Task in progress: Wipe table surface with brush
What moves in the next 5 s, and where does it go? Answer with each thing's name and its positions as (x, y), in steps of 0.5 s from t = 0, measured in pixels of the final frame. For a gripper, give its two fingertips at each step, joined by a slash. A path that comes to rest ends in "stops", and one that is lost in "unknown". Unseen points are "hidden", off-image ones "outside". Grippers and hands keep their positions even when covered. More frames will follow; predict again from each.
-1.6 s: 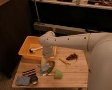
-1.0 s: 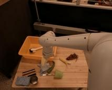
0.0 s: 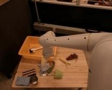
robot's right gripper: (43, 65)/(52, 57) (43, 65)/(52, 57) (44, 62)/(52, 53) (48, 52)/(53, 42) (49, 50)/(54, 41) (46, 47)/(50, 36) (38, 43)/(39, 33) (37, 44)/(35, 35) (37, 45)/(35, 36) (37, 48)/(35, 40) (37, 50)/(35, 43)

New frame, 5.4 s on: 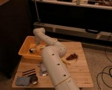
white dish brush with black bristles: (38, 49) (38, 49) (38, 49) (38, 47) (39, 43) (40, 35) (43, 31) (47, 33) (52, 40) (61, 52) (65, 63)
robot's right gripper: (37, 52)/(35, 44) (37, 52)/(34, 45) (35, 51)/(34, 48) (35, 49)/(35, 49) (36, 44)/(36, 44) (37, 37)/(37, 36) (40, 32)/(40, 32) (44, 35)/(44, 34) (48, 40)/(48, 40) (57, 51)/(57, 50) (62, 62)/(62, 61)

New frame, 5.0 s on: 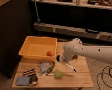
white dish brush with black bristles: (65, 63) (68, 65) (68, 68) (66, 68) (66, 67) (65, 67) (68, 70) (69, 71) (69, 71) (67, 70) (67, 69)
robot's right gripper: (62, 62)/(62, 61) (64, 64)/(65, 64) (64, 66)/(64, 65) (62, 66)/(62, 65) (62, 65)/(62, 64) (61, 66)/(61, 65) (63, 69)/(63, 68) (64, 69)/(65, 69) (64, 69)/(64, 69) (63, 68)/(63, 68) (63, 68)/(63, 68)

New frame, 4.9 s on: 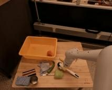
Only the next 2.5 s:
white dish brush with black bristles: (67, 70) (65, 66) (63, 62) (64, 59) (69, 59) (72, 63)
bunch of dark red grapes: hidden hidden (73, 57) (73, 56) (74, 55) hidden
yellow baby corn: (65, 62) (65, 62) (65, 62) (66, 60) (70, 60) (74, 61)
robot's right gripper: (63, 68)/(63, 68) (63, 67)/(63, 66) (59, 62)/(60, 61) (58, 58)/(58, 58) (65, 57)/(66, 57) (69, 61)/(69, 60)

